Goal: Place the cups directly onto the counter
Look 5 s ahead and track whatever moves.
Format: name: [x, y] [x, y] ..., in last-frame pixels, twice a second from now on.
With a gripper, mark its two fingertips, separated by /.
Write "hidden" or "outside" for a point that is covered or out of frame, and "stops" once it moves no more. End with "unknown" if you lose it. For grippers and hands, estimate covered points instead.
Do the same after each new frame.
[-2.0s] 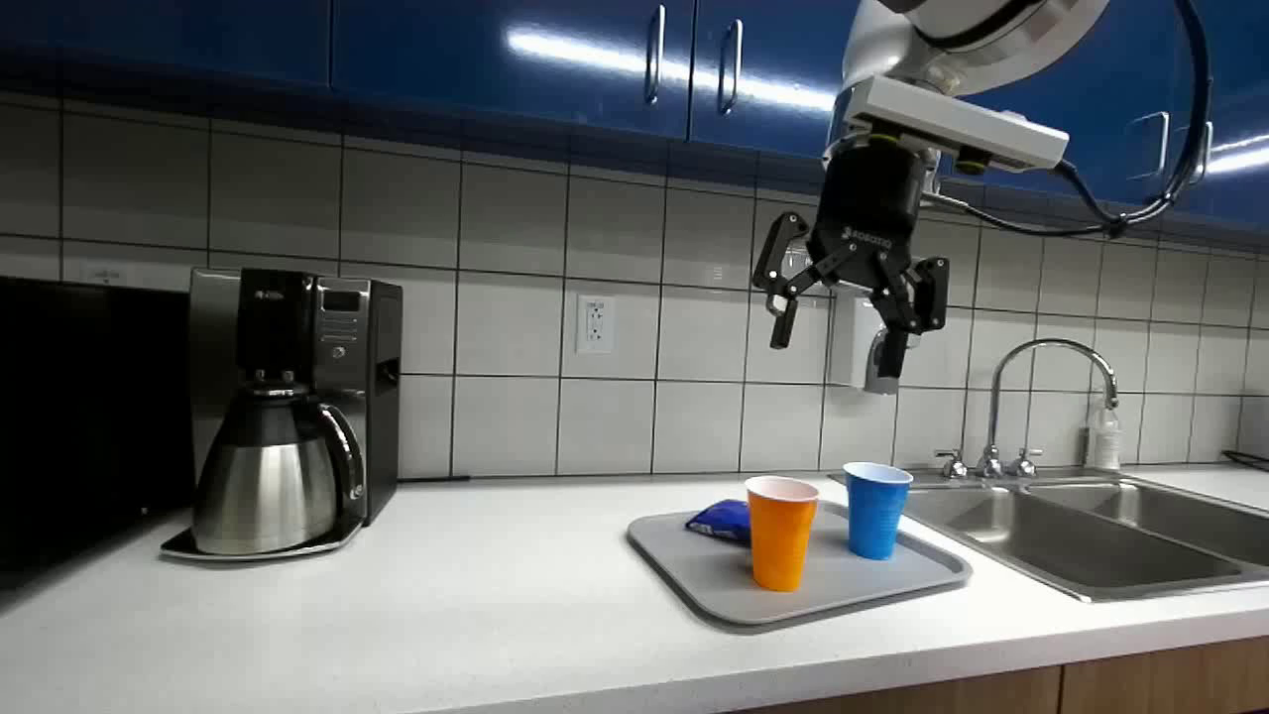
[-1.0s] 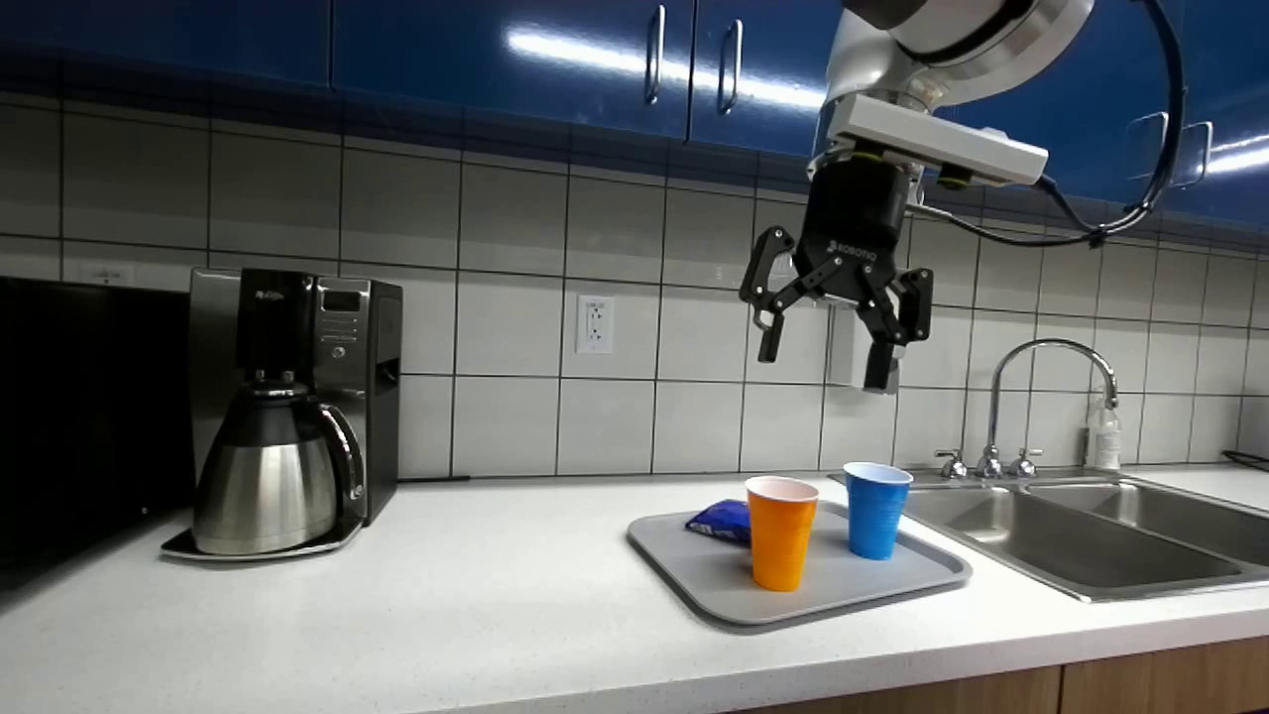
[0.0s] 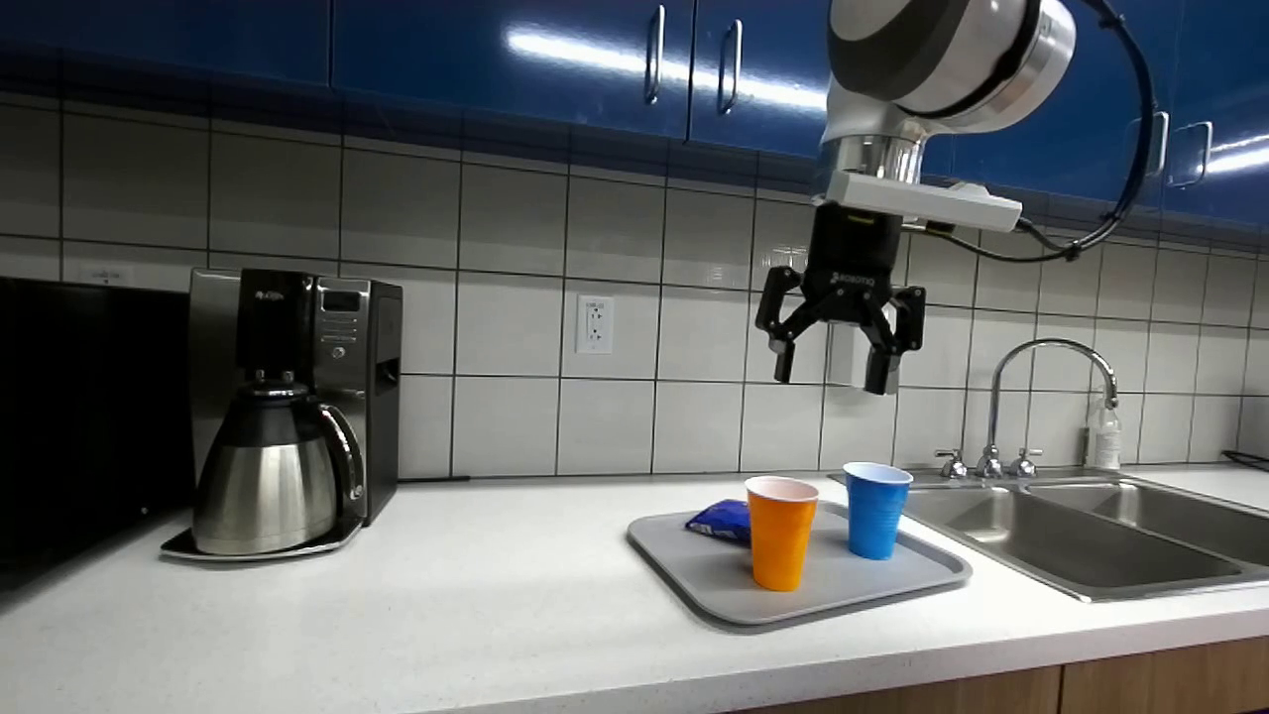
orange plastic cup: [781, 532] [781, 532] [781, 532] [781, 532] [781, 532] [781, 532] [781, 532] [782, 532] [787, 534] [781, 525] [777, 490]
gripper: [869, 391]/[786, 382] [867, 403]/[789, 395] [853, 423]/[779, 416] [834, 438]/[764, 434] [822, 451]/[754, 449] [813, 469]/[746, 468] [808, 487]/[743, 487] [795, 503]/[742, 503] [769, 510]/[753, 510] [756, 499]/[752, 499] [754, 462]/[751, 462]

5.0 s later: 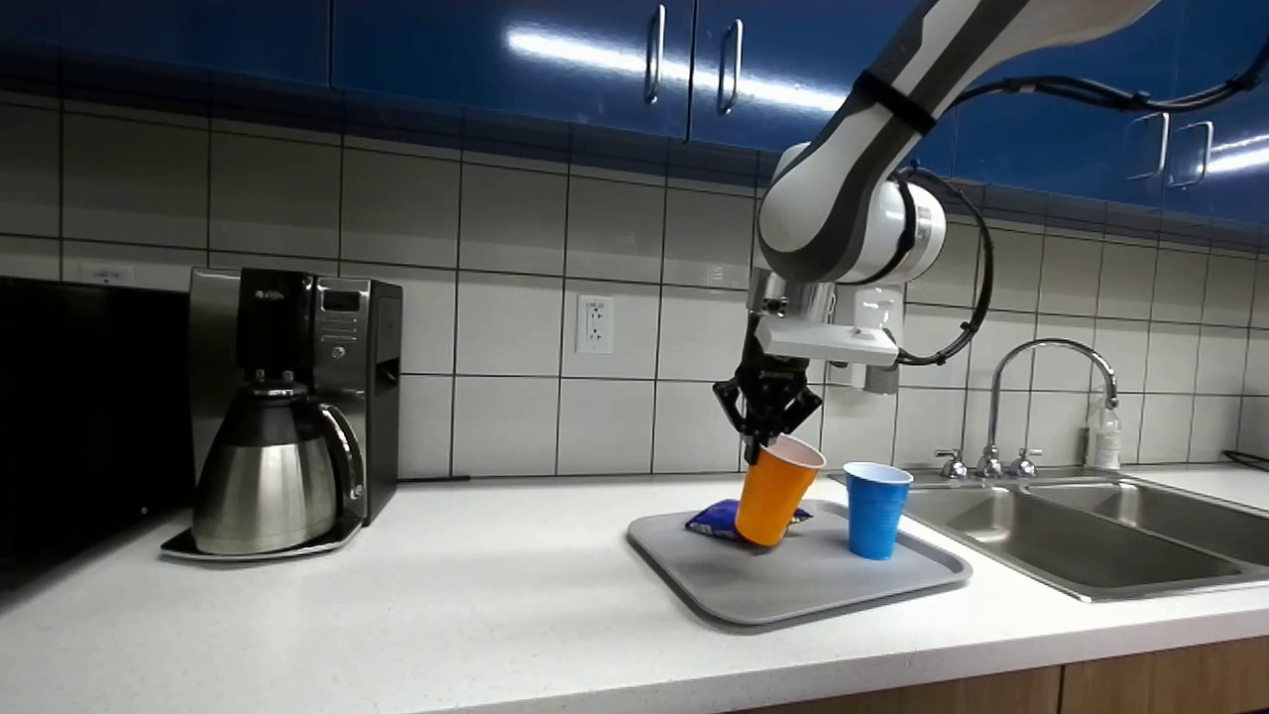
orange plastic cup: [777, 490] [754, 477] [731, 463] [696, 470] [654, 490] [616, 514] [595, 534] [581, 544] [573, 549] [566, 552] [563, 553]
gripper: [754, 462]/[751, 462] [750, 425]/[747, 425] [711, 422]/[708, 422] [672, 440]/[669, 440] [627, 462]/[623, 463] [585, 489]/[581, 490] [564, 510]/[560, 510] [550, 519]/[546, 519] [561, 520]/[527, 525] [583, 505]/[506, 516] [583, 496]/[504, 507]

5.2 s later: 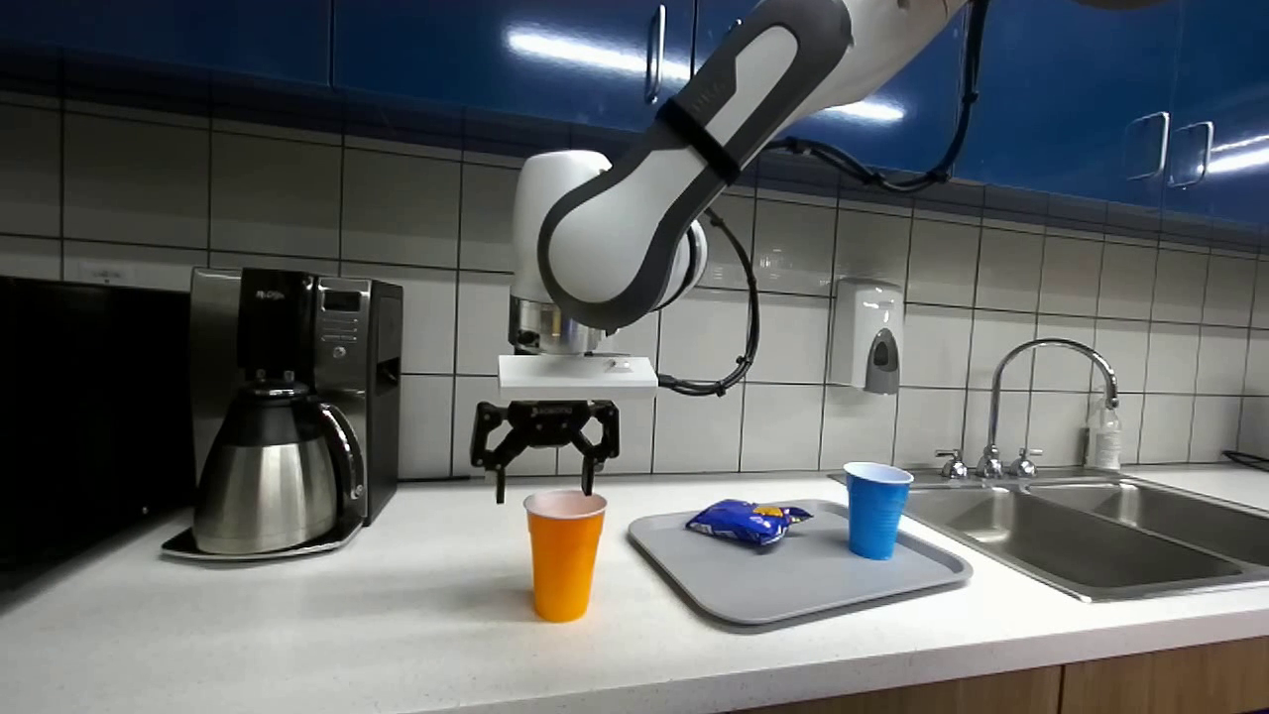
gripper: [582, 490]/[504, 499] [586, 464]/[510, 470] [613, 442]/[539, 447] [651, 428]/[578, 432] [694, 411]/[624, 414] [740, 401]/[671, 404] [789, 399]/[719, 402] [839, 401]/[770, 403] [882, 408]/[813, 411] [889, 426]/[821, 427] [887, 430]/[821, 430]

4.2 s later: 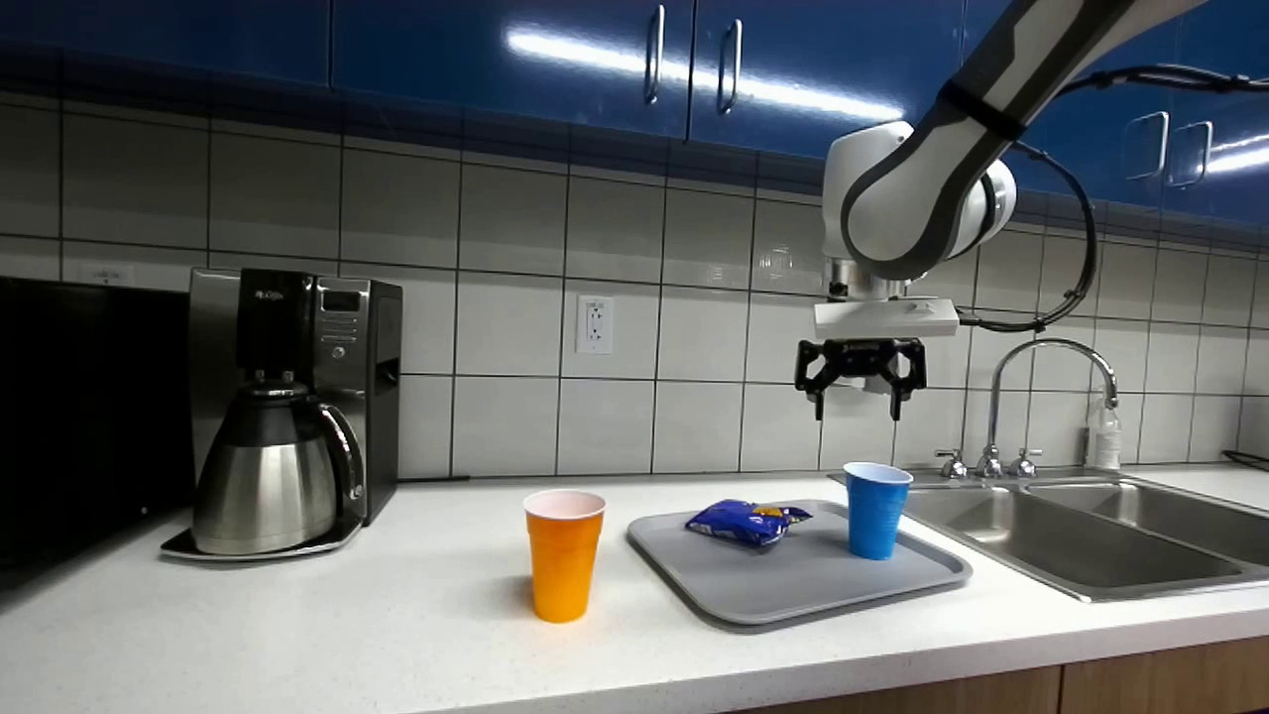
blue plastic cup: [874, 508] [874, 508] [874, 508] [874, 508] [874, 508] [874, 508] [875, 508] [878, 504] [876, 485] [882, 457] [904, 453]
gripper: [890, 416]/[821, 418] [886, 428]/[819, 429] [887, 434]/[822, 433] [883, 454]/[820, 451] [888, 473]/[824, 469] [885, 486]/[830, 482] [859, 489]/[841, 487] [849, 485]/[847, 485] [847, 466]/[845, 466] [848, 431]/[846, 431] [868, 426]/[865, 426]

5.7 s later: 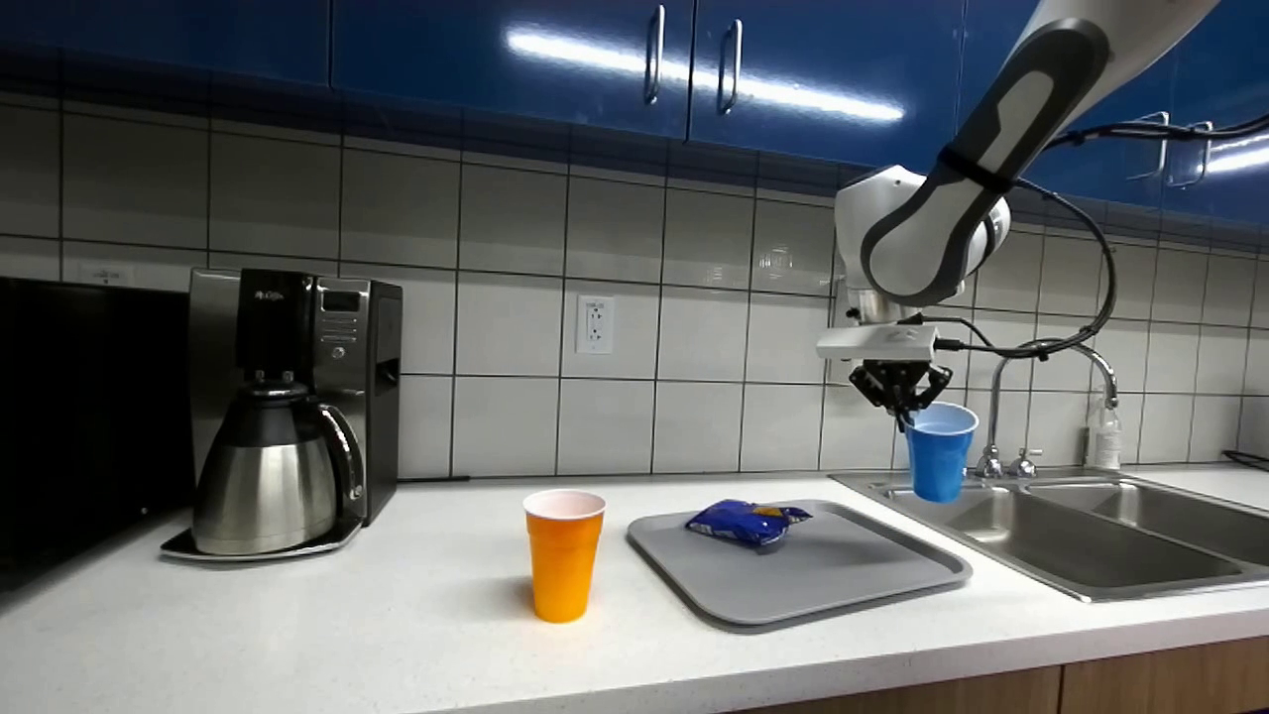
blue plastic cup: [940, 450] [974, 461] [995, 480] [1001, 501] [1005, 520] stops
gripper: [908, 429]/[905, 429] [942, 438]/[939, 438] [964, 455]/[962, 455] [971, 479]/[968, 478] [975, 492]/[972, 492] [990, 503]/[970, 499] [1009, 503]/[954, 490] [1002, 489]/[939, 475] [990, 464]/[928, 451] [970, 456]/[906, 442] [953, 442]/[886, 427]

